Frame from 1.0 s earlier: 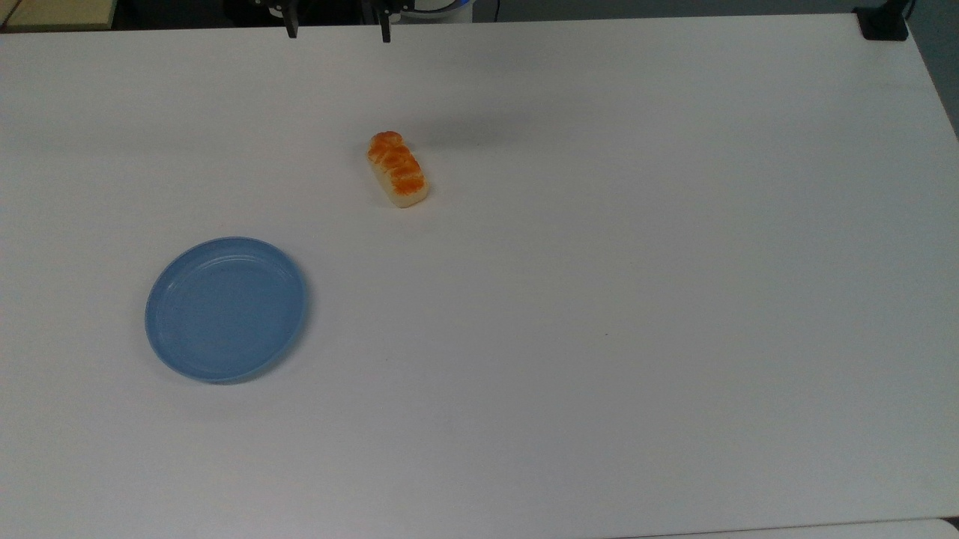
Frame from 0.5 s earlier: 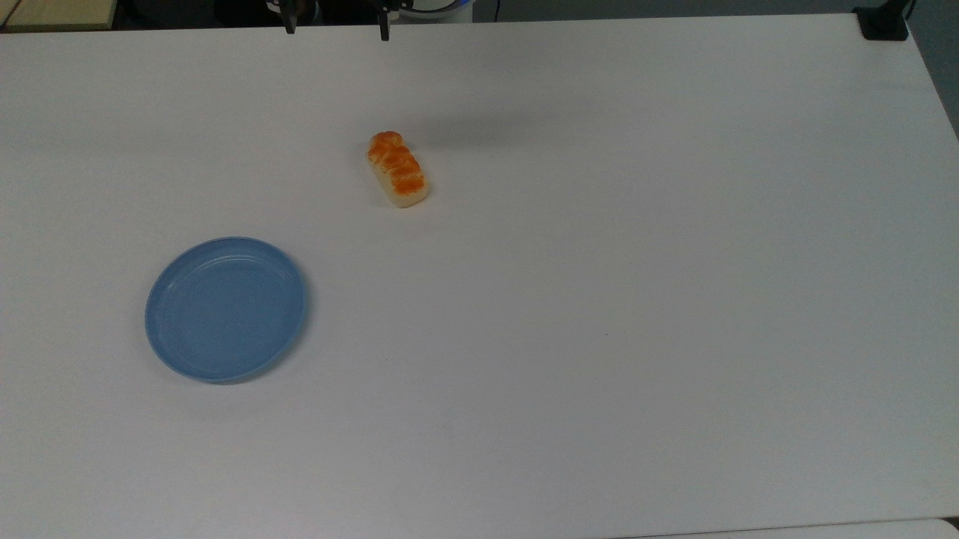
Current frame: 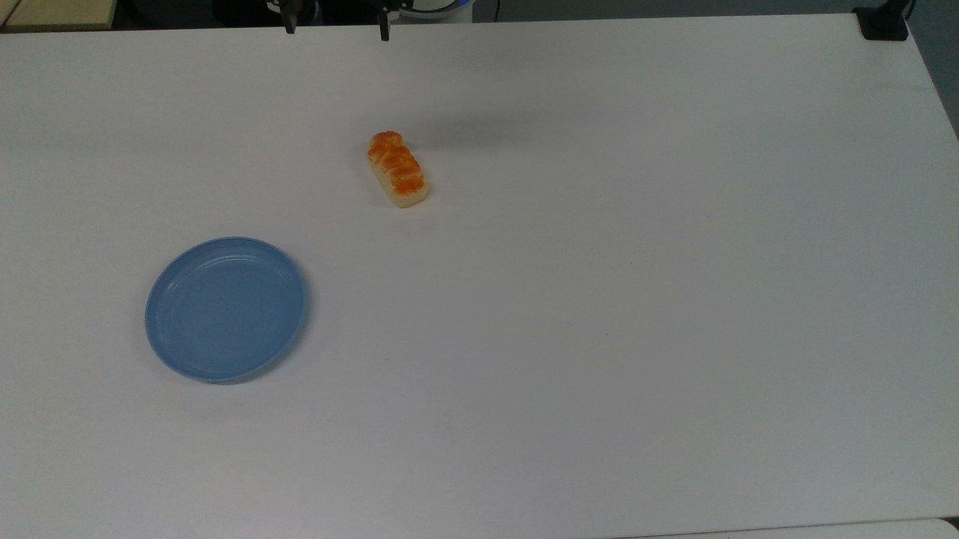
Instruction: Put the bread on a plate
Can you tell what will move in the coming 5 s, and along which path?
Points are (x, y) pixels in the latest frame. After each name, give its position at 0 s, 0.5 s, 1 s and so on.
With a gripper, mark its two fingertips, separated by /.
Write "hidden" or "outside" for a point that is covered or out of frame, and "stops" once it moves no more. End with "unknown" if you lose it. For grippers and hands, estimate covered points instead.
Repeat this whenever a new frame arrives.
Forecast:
bread roll: (399, 169) (399, 169) (399, 169) (399, 169) (399, 169) (399, 169) (399, 169) (397, 170) (395, 153) (400, 99) (366, 84)
gripper: (295, 31)/(380, 36) (295, 30)/(381, 35) (295, 23)/(381, 29) (302, 23)/(385, 28) (339, 59)/(412, 53) (358, 118)/(420, 108) (370, 170)/(427, 157) (371, 184)/(421, 172) (390, 183)/(400, 181) (393, 116)/(405, 114) (368, 82)/(379, 81)

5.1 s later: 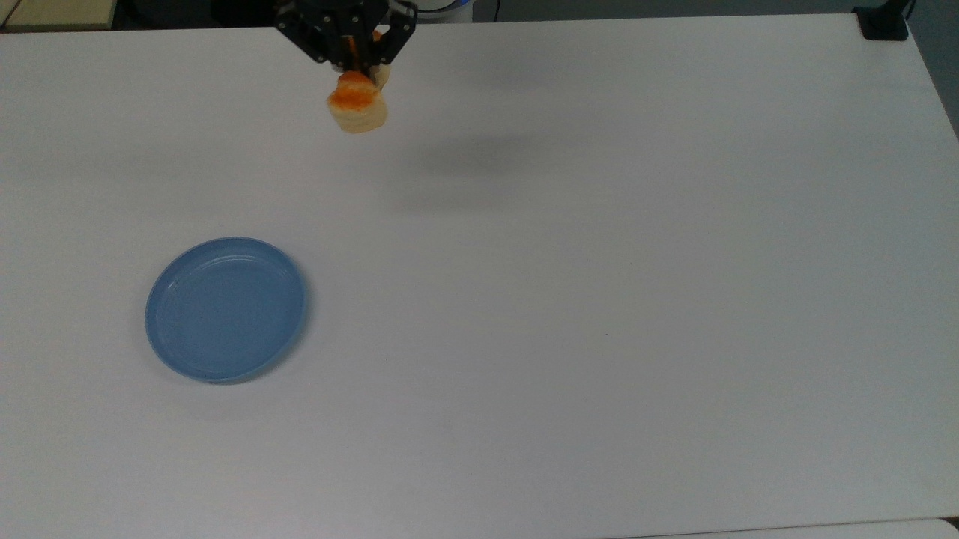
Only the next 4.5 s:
bread roll: (361, 84) (295, 204) (246, 261) (219, 300) (227, 321) stops
gripper: (357, 88)/(369, 88) (292, 208)/(302, 209) (243, 275)/(251, 277) (215, 299)/(232, 306) (190, 287)/(243, 311) (161, 189)/(228, 218) (249, 22)/(337, 39) outside (292, 3)/(380, 10) (286, 23)/(372, 30)

